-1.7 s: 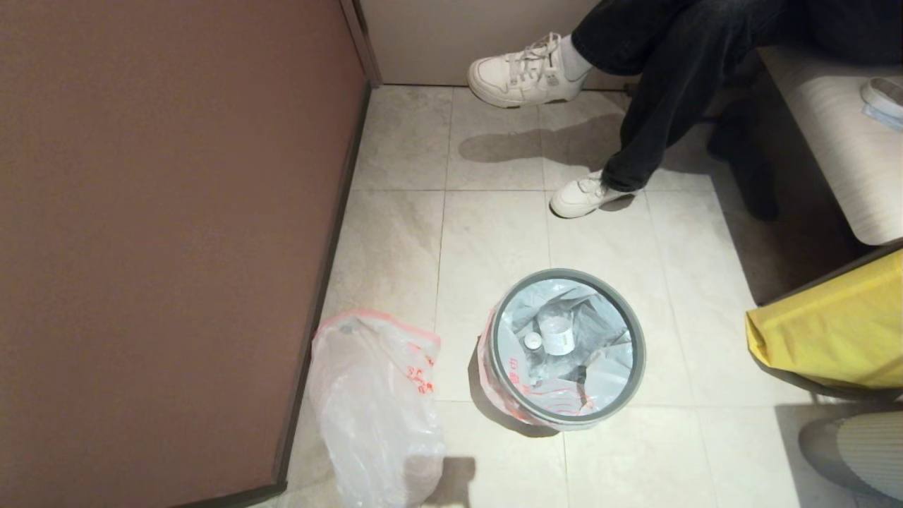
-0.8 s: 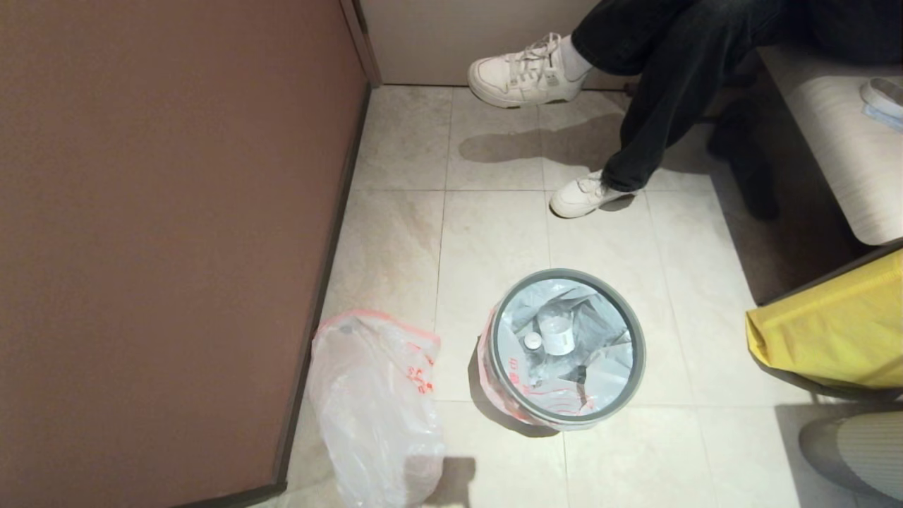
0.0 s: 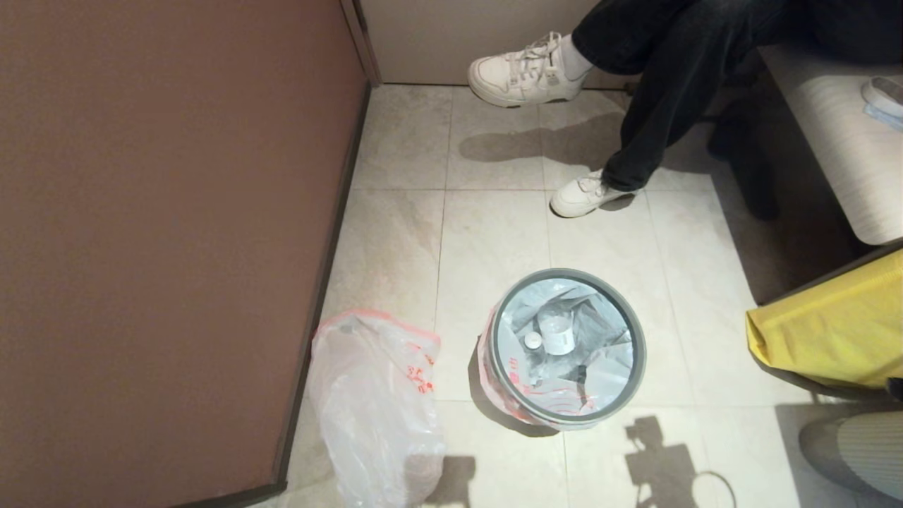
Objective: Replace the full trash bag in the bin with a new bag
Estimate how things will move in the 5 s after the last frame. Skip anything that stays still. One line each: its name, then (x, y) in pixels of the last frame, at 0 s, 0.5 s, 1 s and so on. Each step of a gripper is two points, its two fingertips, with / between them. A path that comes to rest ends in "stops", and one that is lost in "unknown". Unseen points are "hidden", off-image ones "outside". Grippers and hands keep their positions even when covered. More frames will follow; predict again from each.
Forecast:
gray plastic retaining ring: (567, 346) (567, 346) (563, 345) (559, 344) (559, 344) (564, 356) (578, 386) (578, 371) (577, 345) (576, 325) (578, 328)
round gray trash bin: (562, 350) (562, 350) (558, 349) (553, 347) (553, 347) (558, 359) (571, 388) (571, 375) (569, 352) (569, 333) (571, 333)
filled translucent trash bag: (560, 350) (560, 350) (556, 349) (552, 347) (552, 347) (556, 359) (571, 390) (571, 376) (570, 352) (569, 332) (570, 333)
robot's right gripper: (889, 379)/(891, 378) (720, 342)/(722, 342) (660, 351)/(661, 350) (640, 344)/(671, 333) (624, 344)/(668, 328) (626, 348)/(646, 340) (635, 342)/(641, 340) (641, 336)/(647, 333) (644, 321)/(651, 321) (647, 313)/(653, 313) (629, 321)/(661, 321)

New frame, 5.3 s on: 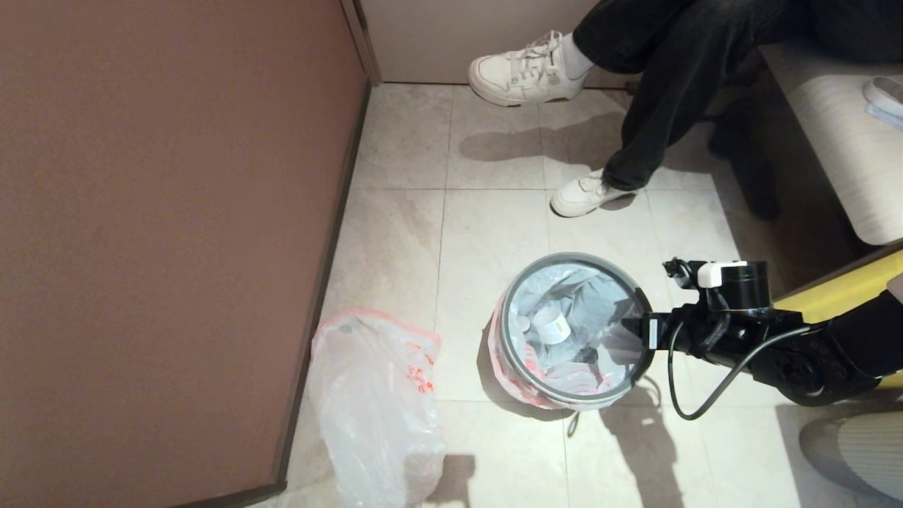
gray plastic retaining ring: (577, 329) (577, 329) (578, 332) (602, 327) (681, 316) (779, 304) (754, 340) (729, 374) (699, 382) (670, 390) (652, 395)
robot's right gripper: (627, 320)/(669, 320) (640, 323)/(660, 322) (653, 321)/(655, 321) (672, 312)/(674, 311) (754, 313)/(757, 313) (893, 302)/(897, 303) (874, 325)/(877, 326) (789, 362)/(792, 362) (745, 373)/(778, 375) (788, 392)/(828, 401) (799, 402)/(800, 402)

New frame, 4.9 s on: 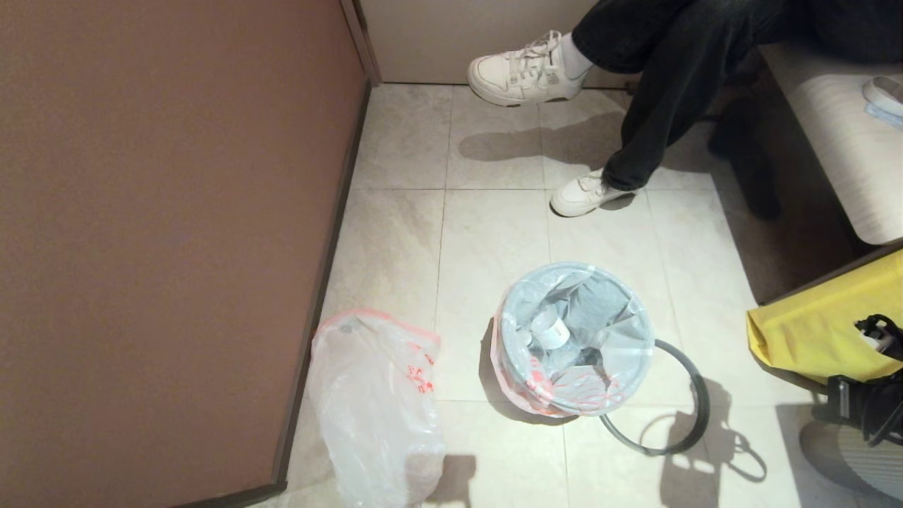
robot's right gripper: (816, 413)/(818, 413) (742, 380)/(744, 380) (691, 367)/(692, 368) (654, 364)/(676, 374) (630, 351)/(666, 370) (646, 348)/(688, 374) (679, 339)/(690, 350) (656, 329)/(657, 330) (659, 329)/(664, 339) (660, 303)/(673, 339) (637, 315)/(658, 360)

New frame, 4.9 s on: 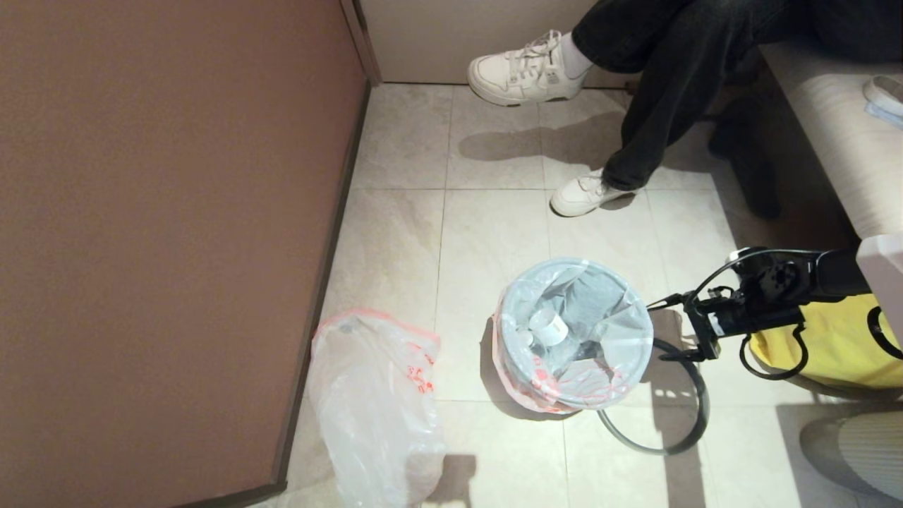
robot's right gripper: (642, 313)/(662, 357) (630, 329)/(644, 358) (636, 344)/(637, 345) (636, 343)/(637, 344) (637, 341)/(638, 342) (643, 333)/(644, 334) (650, 323)/(650, 325) (667, 355)/(668, 356) (661, 386)/(662, 387) (637, 374)/(638, 375) (642, 357)/(648, 359)

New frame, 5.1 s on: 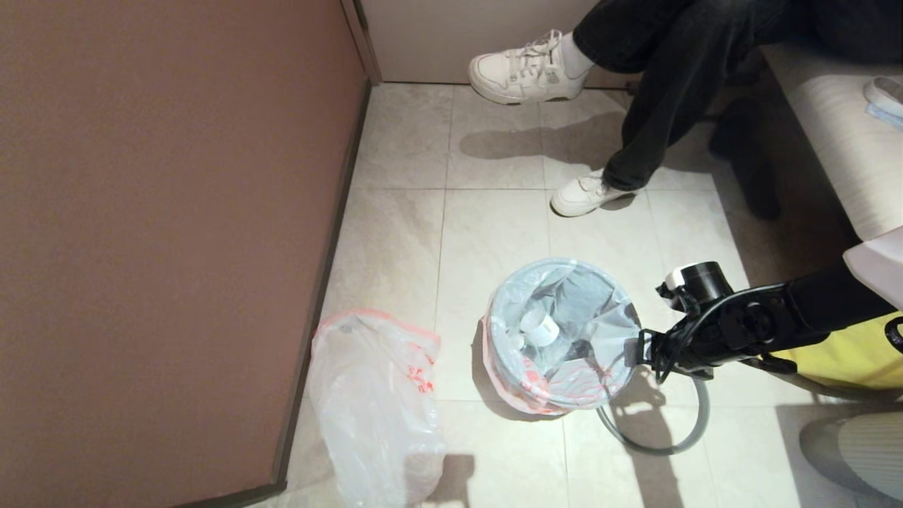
round gray trash bin: (563, 336) (551, 332) (543, 329) (541, 334) (540, 336) (538, 331) (533, 325) stops
filled translucent trash bag: (562, 336) (550, 332) (542, 330) (541, 335) (540, 336) (536, 332) (531, 327) stops
robot's right gripper: (640, 359)/(657, 364) (623, 359)/(661, 370) (615, 356)/(653, 379) (606, 374)/(645, 393) (599, 375)/(638, 392) (605, 369)/(641, 398) (598, 358)/(631, 392) (594, 339)/(624, 373) (594, 346)/(632, 372) (589, 354)/(633, 374) (593, 351)/(639, 367)

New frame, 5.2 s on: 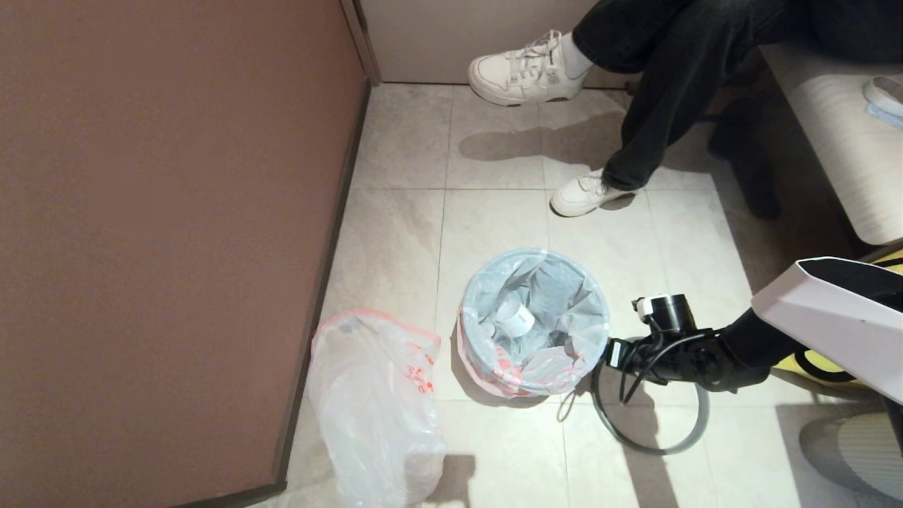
robot's right gripper: (596, 353)/(635, 366) (614, 360)/(615, 360) (608, 365)/(609, 365) (628, 369)/(629, 369) (641, 346)/(642, 347) (654, 363)/(655, 364) (634, 372)/(660, 391) (614, 357)/(651, 384) (599, 353)/(629, 381) (603, 357)/(604, 358) (593, 327)/(593, 328)

